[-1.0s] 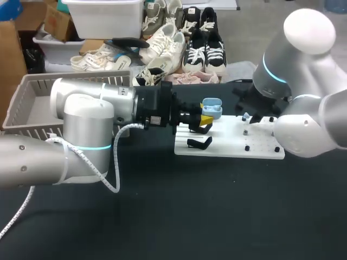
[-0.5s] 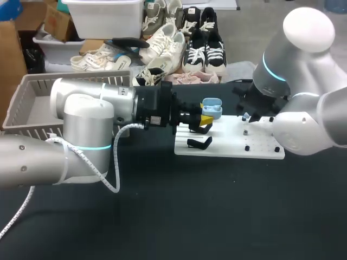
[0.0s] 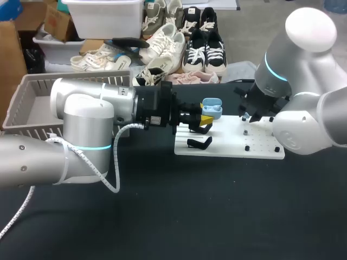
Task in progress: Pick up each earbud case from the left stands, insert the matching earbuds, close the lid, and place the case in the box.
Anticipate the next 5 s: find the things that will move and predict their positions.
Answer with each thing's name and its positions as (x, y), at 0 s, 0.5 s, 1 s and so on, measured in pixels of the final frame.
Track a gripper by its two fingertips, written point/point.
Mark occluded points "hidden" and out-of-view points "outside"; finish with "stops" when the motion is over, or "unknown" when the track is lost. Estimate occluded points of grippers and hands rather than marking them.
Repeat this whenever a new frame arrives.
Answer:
light blue earbud: (246, 116) (246, 116) (247, 116) (247, 115) (246, 115) (239, 112) (224, 108) (214, 106) (210, 106) stops
robot's right gripper: (243, 116)/(251, 120) (244, 117)/(250, 120) (243, 116)/(248, 118) (245, 115)/(249, 117) (243, 115)/(248, 116) (237, 116)/(243, 116) (221, 106)/(227, 105) (210, 104)/(215, 103) stops

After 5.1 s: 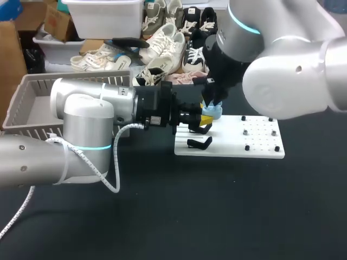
light blue earbud case: (212, 109) (212, 109) (212, 109) (212, 109) (212, 109) (212, 109) (212, 109) (212, 109) (212, 111) (210, 110) (191, 102)
robot's left gripper: (211, 112)/(212, 119) (211, 112)/(212, 119) (211, 112)/(212, 119) (211, 112)/(212, 119) (211, 112)/(212, 119) (211, 112)/(212, 119) (211, 112)/(212, 119) (211, 112)/(212, 119) (212, 112)/(212, 119) (211, 112)/(212, 119) (190, 102)/(191, 109)
robot's right gripper: (208, 104)/(213, 103) (209, 106)/(214, 105) (207, 106)/(212, 105) (207, 107)/(212, 106) (206, 109)/(213, 108) (203, 103)/(215, 102) (215, 90)/(227, 90) (212, 94)/(223, 94) (214, 99)/(224, 99) (225, 98)/(236, 99) (258, 118)/(269, 120)

